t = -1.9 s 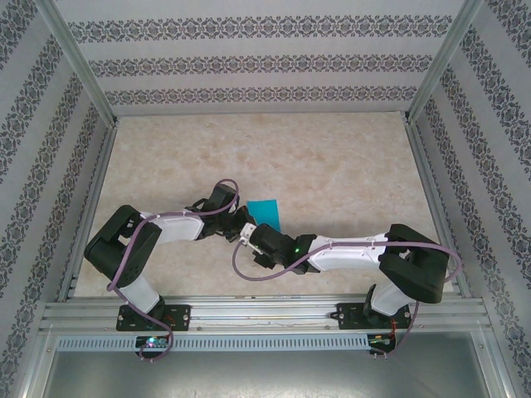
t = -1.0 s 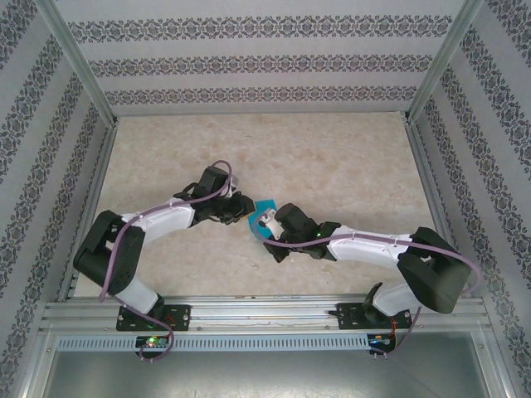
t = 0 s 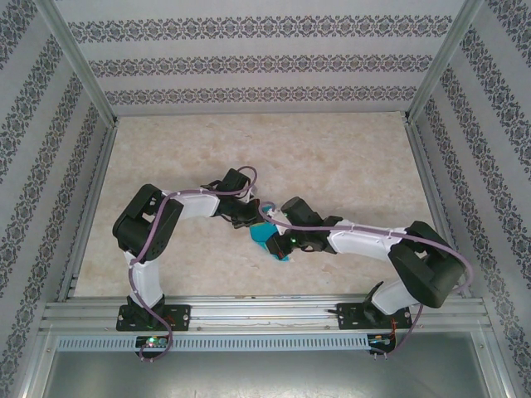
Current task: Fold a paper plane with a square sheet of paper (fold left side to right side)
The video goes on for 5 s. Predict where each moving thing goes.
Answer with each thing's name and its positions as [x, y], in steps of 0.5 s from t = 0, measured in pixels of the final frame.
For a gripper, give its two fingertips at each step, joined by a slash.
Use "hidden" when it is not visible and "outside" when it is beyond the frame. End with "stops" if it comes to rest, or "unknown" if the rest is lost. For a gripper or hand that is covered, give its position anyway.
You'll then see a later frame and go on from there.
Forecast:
robot's left gripper: [264, 223]/[264, 223] [264, 224]/[265, 224] [265, 224]/[265, 224] [265, 224]/[265, 224] [265, 224]/[265, 224] [264, 224]/[266, 224] [261, 213]/[266, 212] [259, 228]/[260, 228] [268, 236]/[269, 236] [268, 236]/[269, 236] [265, 239]/[266, 238]
robot's right gripper: [267, 246]/[268, 246] [274, 242]/[274, 241] stops

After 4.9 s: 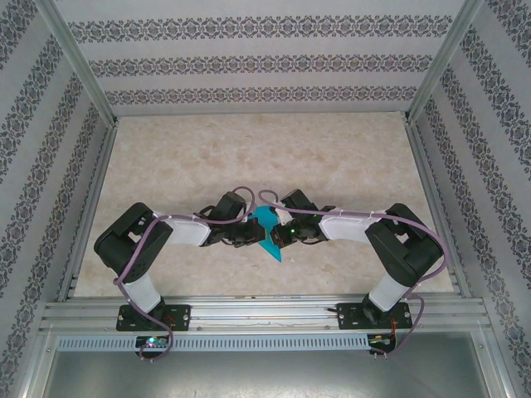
robot's right gripper: [273, 239]/[274, 239] [273, 239]/[273, 239] [274, 239]/[275, 239] [276, 230]/[285, 229] [274, 250]/[274, 250] [274, 254]/[275, 254] [275, 256]/[276, 256] [277, 258]/[277, 258] [283, 264]/[284, 264] [289, 255]/[290, 255] [276, 253]/[277, 253]

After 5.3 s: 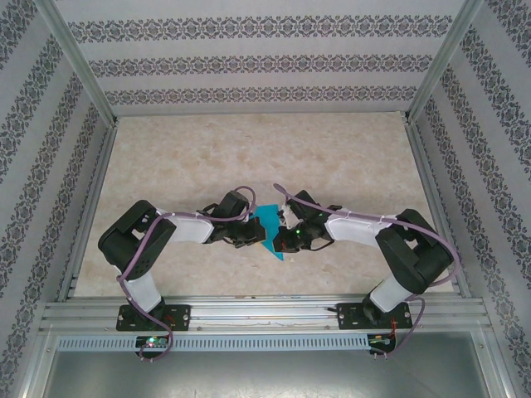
robot's left gripper: [265, 239]/[265, 239] [263, 238]/[265, 238] [265, 240]/[265, 239] [267, 243]/[267, 243] [265, 241]/[265, 241] [262, 240]/[263, 239] [249, 231]/[249, 231] [249, 229]/[249, 229] [262, 235]/[263, 235] stops

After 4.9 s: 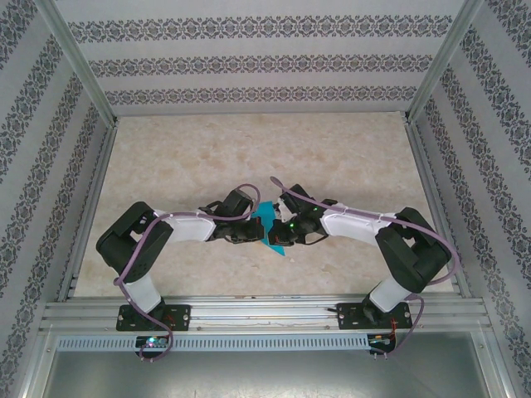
robot's left gripper: [263, 236]/[263, 236] [263, 236]/[263, 236] [262, 236]/[263, 236] [262, 236]/[262, 236] [264, 232]/[266, 231] [256, 210]/[266, 209] [230, 214]/[247, 214] [230, 225]/[245, 220] [232, 224]/[244, 218] [239, 222]/[249, 217] [251, 218]/[256, 214]
robot's right gripper: [270, 243]/[270, 243] [268, 247]/[269, 247] [268, 246]/[268, 246] [280, 255]/[281, 255] [291, 243]/[296, 244] [286, 231]/[305, 231] [281, 230]/[300, 228] [270, 225]/[280, 223] [273, 226]/[274, 226] [276, 225]/[276, 225] [277, 224]/[279, 224]

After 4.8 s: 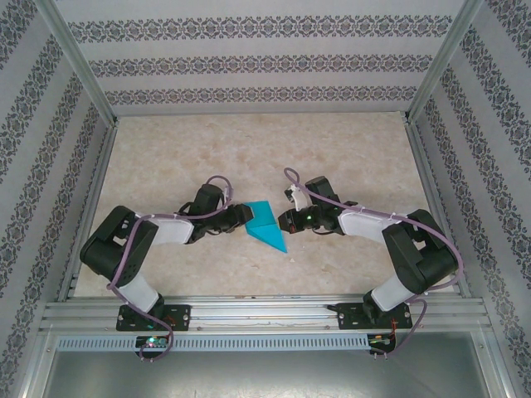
robot's left gripper: [246, 221]/[253, 216] [252, 216]/[257, 213] [256, 211]/[260, 207] [257, 211]/[261, 208] [257, 210]/[261, 207] [256, 209]/[260, 206] [212, 203]/[218, 196] [212, 216]/[218, 210] [232, 228]/[240, 223] [257, 223]/[266, 220] [263, 224]/[272, 221]
robot's right gripper: [277, 224]/[278, 224] [279, 219]/[290, 216] [270, 251]/[283, 240] [268, 246]/[280, 236] [273, 242]/[280, 236] [277, 240]/[278, 240] [277, 240]/[277, 240] [275, 242]/[276, 242] [277, 244]/[277, 244] stops

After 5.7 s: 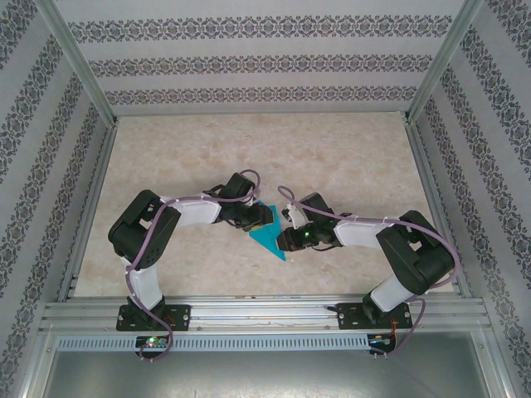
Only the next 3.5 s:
robot's right gripper: [277, 245]/[279, 245] [278, 230]/[285, 230] [277, 232]/[282, 233] [276, 234]/[279, 234] stops

